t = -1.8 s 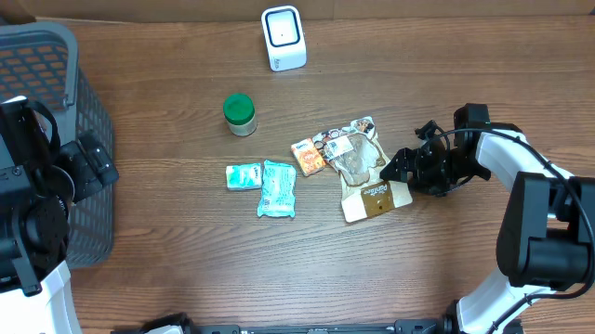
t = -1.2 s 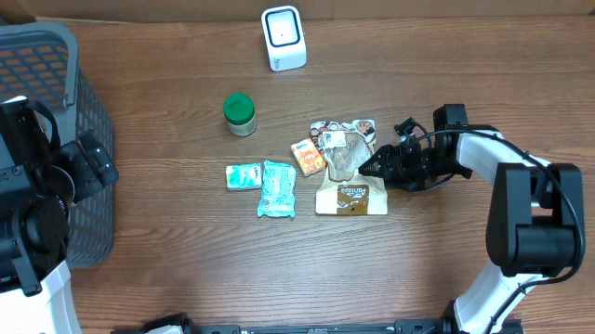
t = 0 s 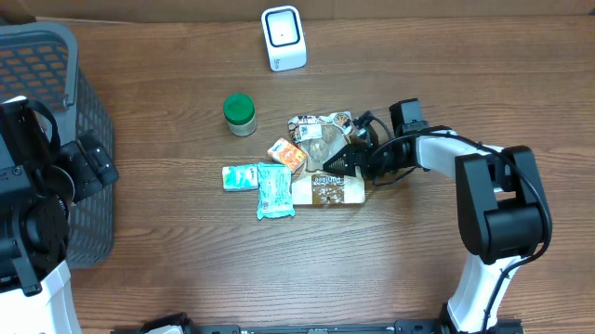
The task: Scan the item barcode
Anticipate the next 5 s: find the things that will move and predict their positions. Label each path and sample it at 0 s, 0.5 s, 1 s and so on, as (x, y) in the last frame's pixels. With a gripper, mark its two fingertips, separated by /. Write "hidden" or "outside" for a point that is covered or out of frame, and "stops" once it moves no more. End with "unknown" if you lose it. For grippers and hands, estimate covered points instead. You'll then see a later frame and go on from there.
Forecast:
beige and brown snack pouch: (325, 160) (327, 154) (329, 148) (334, 132) (341, 135) (348, 87) (330, 40) (308, 32) (302, 39) (337, 55) (400, 86)
robot's right gripper: (325, 171)/(337, 172) (316, 166)/(325, 165) (330, 169)/(332, 169) (340, 142)/(342, 141) (350, 152)/(352, 151) (359, 120)/(361, 119) (339, 26)/(342, 25) (316, 43)/(317, 42) (317, 44)/(318, 43) (327, 60)/(329, 59) (410, 111)/(411, 111)

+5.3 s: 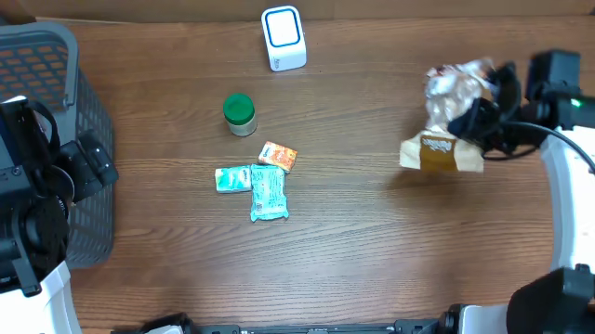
beige and brown snack pouch: (450, 117) (453, 169) (443, 176) stops
teal wipes packet: (269, 193) (269, 193) (269, 193) (269, 193) (269, 193) (269, 193) (285, 181) (302, 169) (312, 167) (315, 180) (317, 193)
robot's right gripper: (452, 130)/(453, 130) (458, 154)/(478, 174) (436, 138)/(457, 153) (305, 113)/(324, 117) (270, 169)/(291, 171) (271, 169)/(282, 169) (273, 176)/(284, 176) (297, 175)/(297, 175) (346, 148)/(347, 148) (333, 172)/(353, 195) (335, 174)/(368, 176)

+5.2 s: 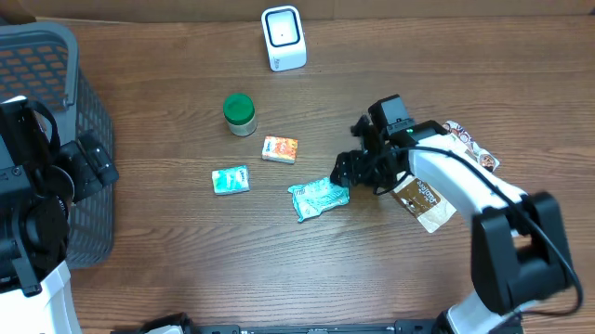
teal wipes packet: (318, 198) (315, 199) (308, 201) (315, 191) (326, 155) (333, 131) hidden hidden (296, 11) (294, 18) (295, 29)
robot's right gripper: (333, 182)/(361, 181) (320, 194)/(340, 192) (320, 198)/(323, 198) (333, 196)/(333, 196) (338, 132)/(339, 132) (361, 127)/(362, 127) (359, 90)/(361, 89) (318, 2)/(319, 1) (300, 2)/(301, 1) (294, 10)/(294, 9) (300, 14)/(300, 13)

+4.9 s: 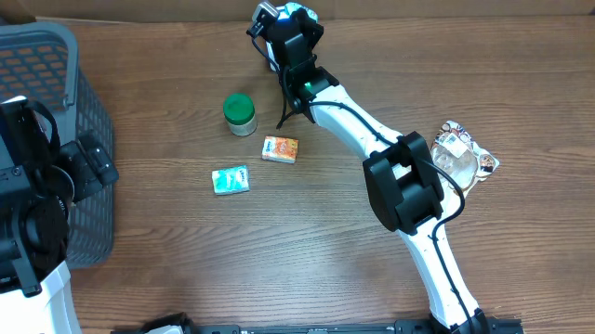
teal wipes packet: (293, 24) (303, 48) (337, 84) (408, 137) (456, 178) (465, 195) stops
small orange tissue pack: (280, 149) (280, 149) (280, 149) (280, 149) (280, 149) (280, 149) (280, 149) (280, 149) (280, 149) (303, 153) (313, 152)
robot's right gripper: (301, 13)/(302, 12) (298, 32)/(299, 31) (370, 87)/(372, 87) (464, 132)/(465, 132) (449, 154)/(481, 169) (342, 105)/(365, 111) (259, 119)/(270, 120) (258, 136)/(273, 139) (265, 148)/(280, 151) (281, 160)/(300, 159) (307, 160)/(326, 148)

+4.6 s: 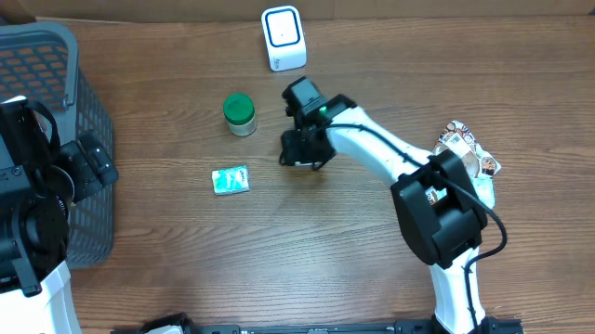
small orange tissue pack: (303, 153) (315, 151) (311, 148) (306, 145) (299, 144) (291, 143) (283, 142) (283, 143) (281, 126) (282, 108) (290, 105)
robot's right gripper: (287, 160)/(307, 157) (309, 157)/(327, 146) (347, 148)/(347, 148) (323, 156)/(323, 156) (300, 143)/(328, 146) (293, 146)/(313, 152) (285, 151)/(297, 155) (287, 156)/(288, 157) (288, 148)/(289, 149) (293, 126)/(293, 126) (299, 124)/(299, 124)

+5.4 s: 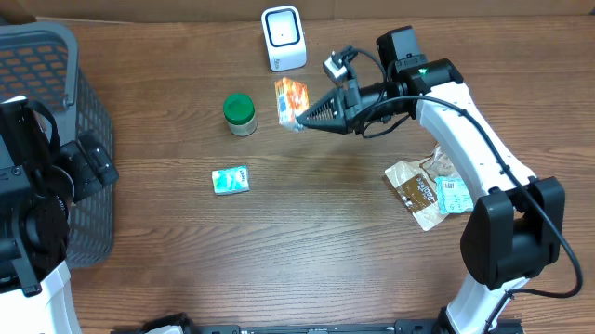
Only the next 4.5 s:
small orange tissue pack: (292, 104) (318, 100) hidden hidden (282, 18) (283, 29) hidden (357, 148) (382, 147) (413, 145)
robot's right gripper: (301, 126)/(301, 126) (329, 130)/(329, 130) (323, 6)/(323, 6) (300, 5)/(300, 4) (295, 28)/(295, 27) (299, 35)/(299, 35) (312, 68)/(312, 68) (350, 148)/(350, 148) (401, 159)/(401, 159) (420, 152)/(442, 162)

